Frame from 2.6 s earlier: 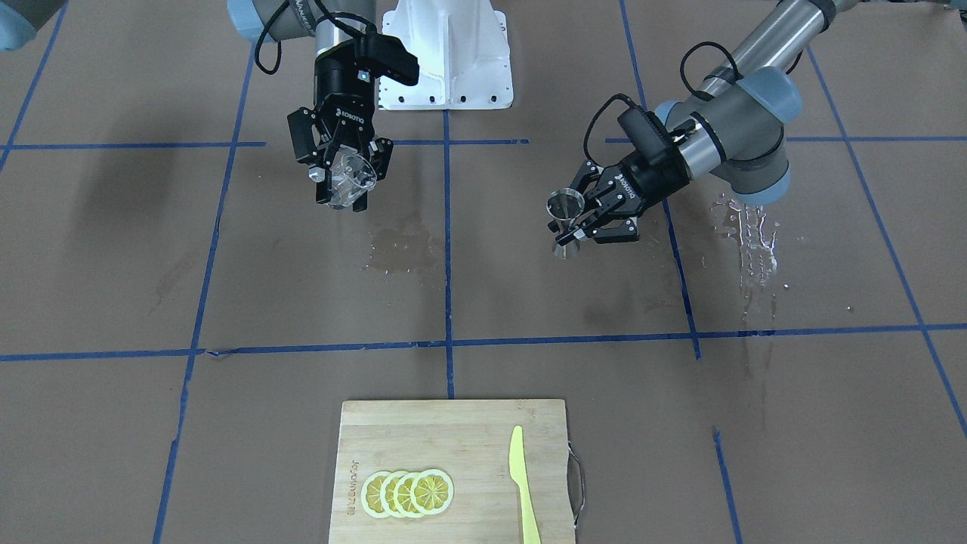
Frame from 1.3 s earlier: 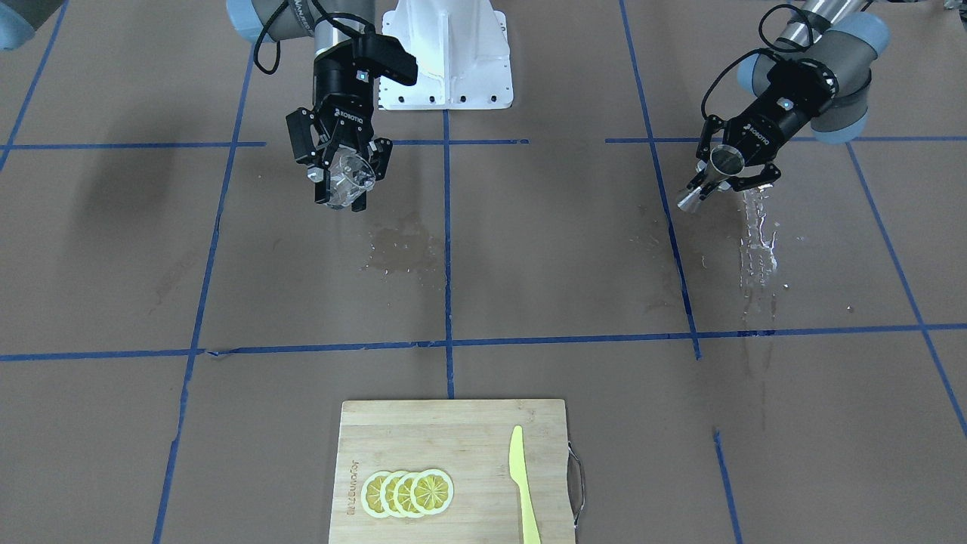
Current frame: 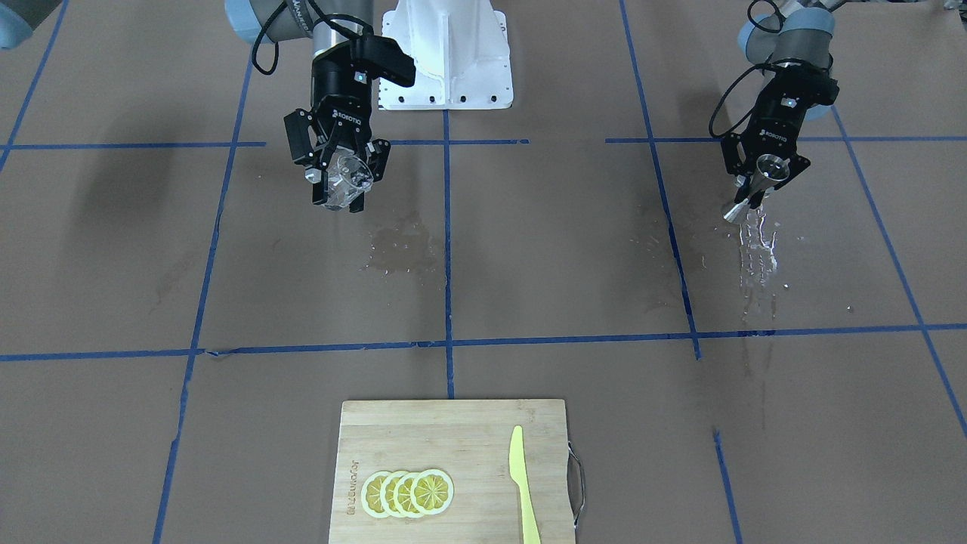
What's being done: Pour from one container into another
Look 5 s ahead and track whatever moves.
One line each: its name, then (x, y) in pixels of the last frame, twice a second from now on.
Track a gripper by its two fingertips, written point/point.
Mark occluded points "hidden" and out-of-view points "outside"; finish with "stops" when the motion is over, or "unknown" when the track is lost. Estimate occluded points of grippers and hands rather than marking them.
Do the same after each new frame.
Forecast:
steel double-cone jigger: (755, 187) (747, 194) (737, 199) (728, 204) (720, 203) (712, 203) (705, 202) stops
robot's left gripper: (753, 208)/(740, 204) (746, 215)/(734, 211) (735, 219)/(724, 215) (725, 222)/(714, 217) (723, 221)/(712, 217) (714, 219)/(703, 215) (700, 219)/(689, 215) stops

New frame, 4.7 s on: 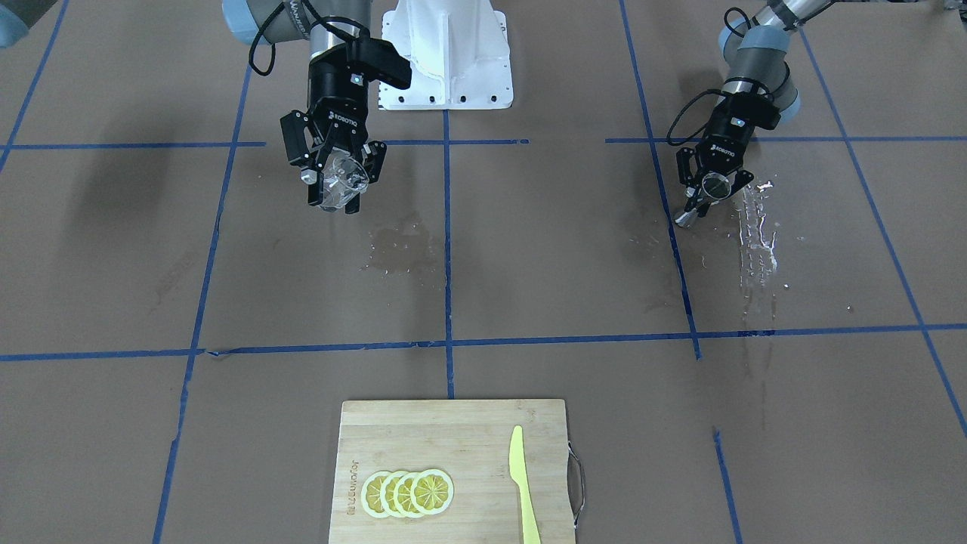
robot's left gripper: (699, 218)/(689, 214) (697, 218)/(686, 214) (695, 218)/(684, 214) (695, 219)/(684, 214) (695, 219)/(685, 214) (696, 219)/(685, 215) (696, 219)/(685, 215) (701, 220)/(681, 212) (713, 217)/(672, 201) (728, 209)/(680, 189) (731, 198)/(682, 175)

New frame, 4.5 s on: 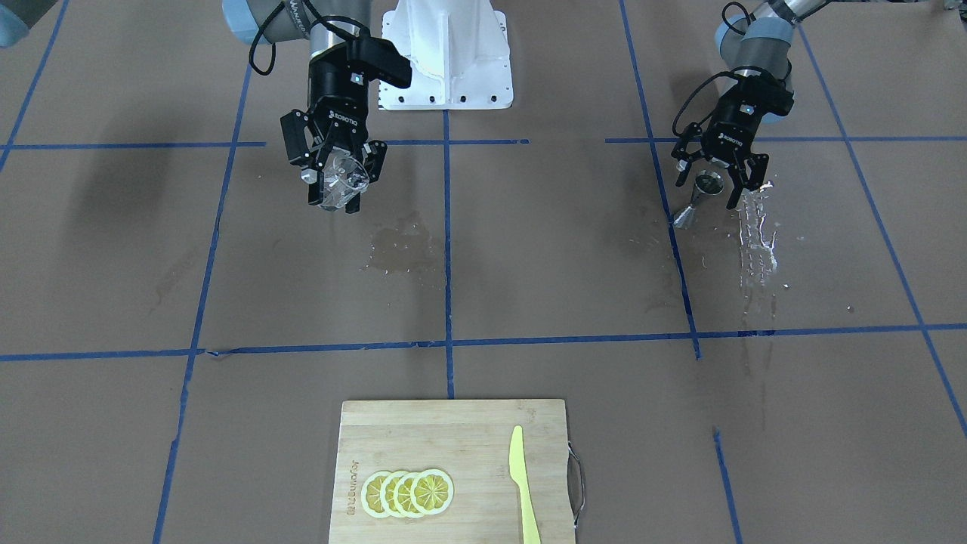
clear glass cup: (343, 180) (343, 180) (343, 180) (343, 180) (343, 180) (341, 181) (339, 182) (335, 183) (330, 184) (294, 191) (250, 198)
robot's left gripper: (729, 209)/(681, 188) (731, 196)/(682, 173) (744, 189)/(690, 162) (825, 239)/(759, 211) outside/(914, 294) outside outside outside outside outside outside
robot's right gripper: (351, 216)/(317, 208) (351, 216)/(317, 208) (351, 216)/(317, 208) (351, 216)/(318, 208) (351, 216)/(317, 208) (348, 218)/(315, 210) (348, 218)/(314, 210) (347, 218)/(314, 210) (347, 218)/(311, 212) (309, 226)/(270, 223) (271, 231)/(231, 228)

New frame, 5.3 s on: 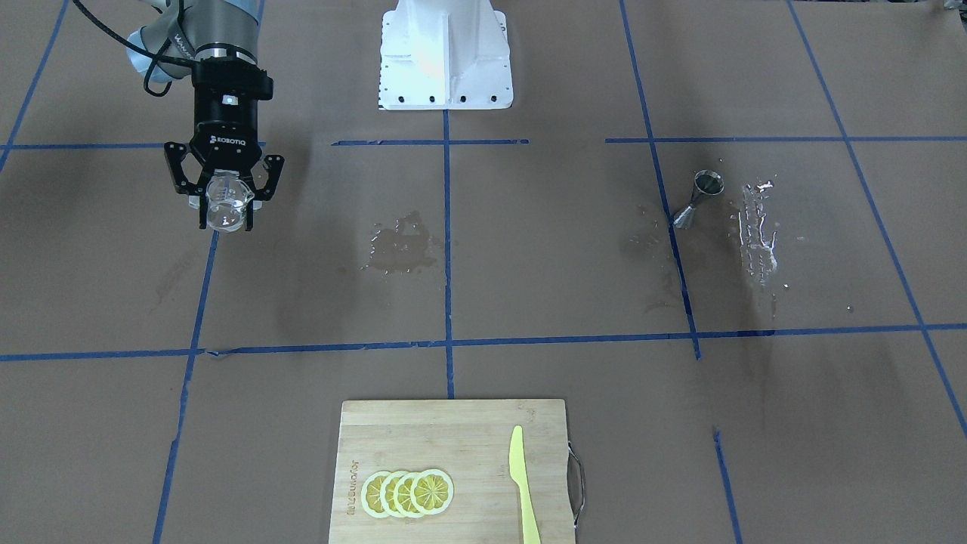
clear glass cup: (227, 202) (203, 214) (185, 225) (181, 238) (183, 237) stops
robot's right gripper: (244, 235)/(203, 232) (212, 245)/(172, 243) (203, 255)/(168, 255) (197, 266)/(166, 267) (201, 262)/(171, 263) (203, 261)/(173, 262) (206, 260)/(177, 261) (208, 259)/(179, 260) (211, 258)/(181, 260) (223, 252)/(168, 254) (220, 251)/(165, 253)

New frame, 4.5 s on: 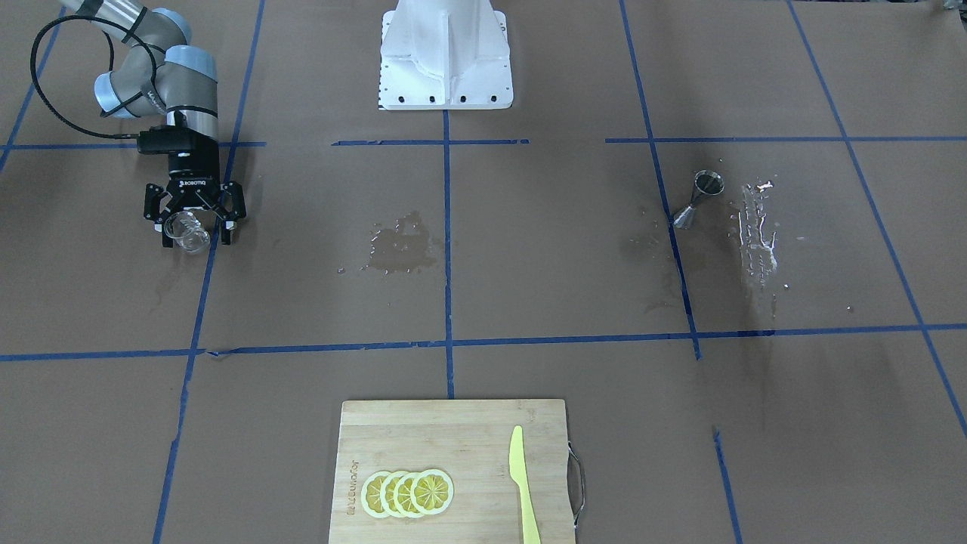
robot's right gripper: (223, 252)/(168, 254) (219, 251)/(164, 253) (208, 245)/(150, 246) (214, 242)/(153, 244) (156, 295)/(86, 300) outside outside outside outside outside outside

